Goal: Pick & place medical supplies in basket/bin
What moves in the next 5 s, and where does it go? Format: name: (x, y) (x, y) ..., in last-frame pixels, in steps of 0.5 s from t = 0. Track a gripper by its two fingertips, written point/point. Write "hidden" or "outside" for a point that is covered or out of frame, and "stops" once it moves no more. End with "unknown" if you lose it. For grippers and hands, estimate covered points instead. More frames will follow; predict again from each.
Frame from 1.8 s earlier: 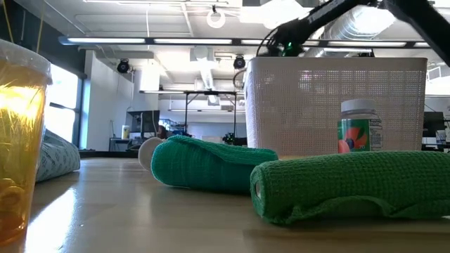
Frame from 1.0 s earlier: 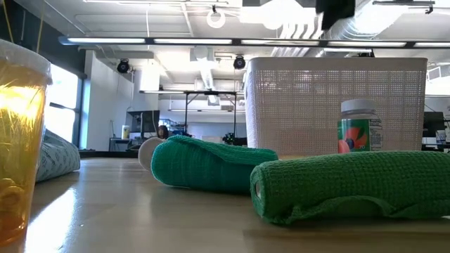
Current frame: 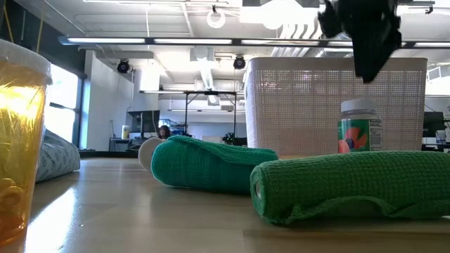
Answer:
vitamin bottle with green label and white cap: (359, 133) (359, 133) (359, 133) (355, 134) (344, 134) (342, 134) (339, 133) stops
robot's right gripper: (360, 78)/(368, 85) (355, 99)/(366, 104) (350, 103)/(361, 106) (350, 120)/(362, 123) (338, 119)/(352, 121) (342, 118)/(351, 120) (342, 101)/(349, 108) (353, 96)/(354, 99) (365, 86)/(368, 100) (322, 88)/(336, 101) (314, 107)/(331, 118)

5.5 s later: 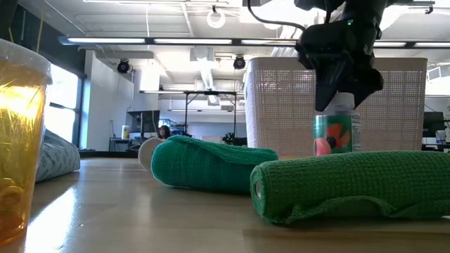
vitamin bottle with green label and white cap: (337, 131) (338, 129) (316, 76) (286, 8) hidden hidden hidden hidden hidden hidden hidden
robot's right gripper: (320, 110)/(338, 122) (325, 113)/(339, 122) (334, 63)/(346, 81) outside (275, 41)/(286, 47) (261, 98)/(273, 102) (261, 111)/(273, 112) (264, 125)/(276, 127) (258, 124)/(272, 127) (263, 94)/(277, 101) (302, 24)/(310, 45)

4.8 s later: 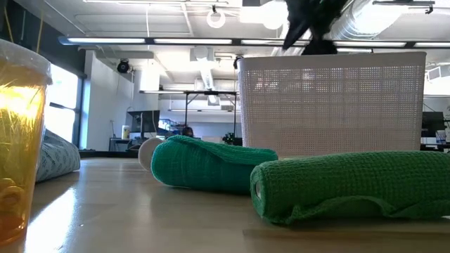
white bandage roll: (167, 153) (167, 153) (167, 153) (167, 153) (167, 153) (167, 153) (167, 153) (164, 153) (152, 146) (170, 97) (228, 21)
robot's left gripper: outside outside outside outside outside (183, 27)/(191, 19) (164, 108)/(188, 102) (165, 143)/(194, 136) (149, 164)/(175, 161) (177, 120)/(189, 114) (245, 4)/outside
robot's right gripper: (284, 50)/(295, 66) (332, 7)/(339, 34) (383, 78)/(401, 94) (347, 99)/(370, 106) (348, 93)/(373, 104) (379, 67)/(399, 86) (379, 21)/(395, 50) (372, 24)/(386, 51) (369, 26)/(384, 52) (372, 18)/(386, 47) outside/(346, 12)

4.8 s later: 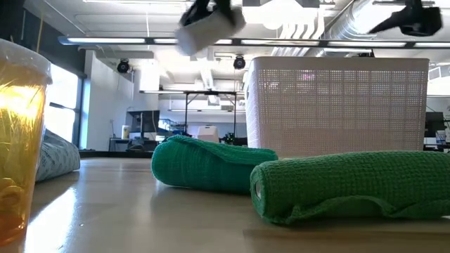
white bandage roll: (210, 31) (256, 7) (288, 25) (308, 37) hidden hidden hidden hidden hidden hidden hidden
robot's left gripper: (223, 39)/(233, 28) outside (298, 40)/(305, 30) (319, 61)/(328, 51) (316, 66)/(331, 50) (312, 64)/(328, 47) (280, 45)/(292, 33) (246, 3)/outside outside outside outside
robot's right gripper: (354, 1)/(366, 33) outside outside outside outside outside outside outside outside/(298, 32) (277, 5)/(291, 34) (276, 100)/(301, 115)

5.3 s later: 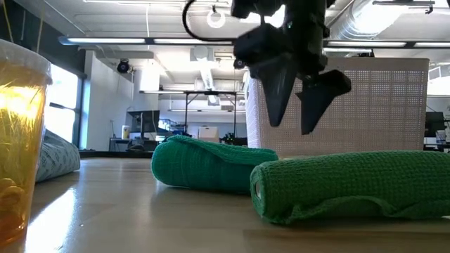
robot's right gripper: (277, 125)/(306, 135) (282, 147)/(320, 158) (285, 162)/(321, 169) (311, 165)/(339, 167) (317, 163)/(341, 169) (321, 154)/(349, 166) (321, 147)/(349, 158) (315, 163)/(346, 171) (321, 171)/(348, 174) (338, 177)/(354, 178) (298, 112)/(312, 126)

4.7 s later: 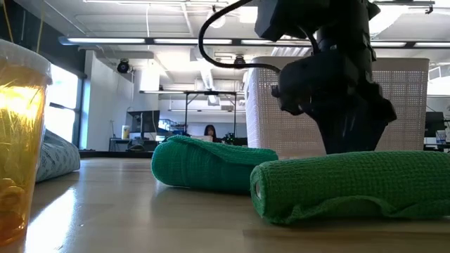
translucent white pill organizer: hidden (305, 72) (272, 23) (284, 38) hidden hidden hidden hidden hidden hidden hidden
robot's right gripper: (342, 174)/(356, 177) (277, 60)/(288, 79) (264, 20)/(273, 27) (287, 49)/(290, 47) (314, 82)/(313, 82) (333, 115)/(327, 113) (322, 122)/(318, 118) (328, 121)/(321, 114) (327, 97)/(323, 90) (304, 48)/(313, 57) outside

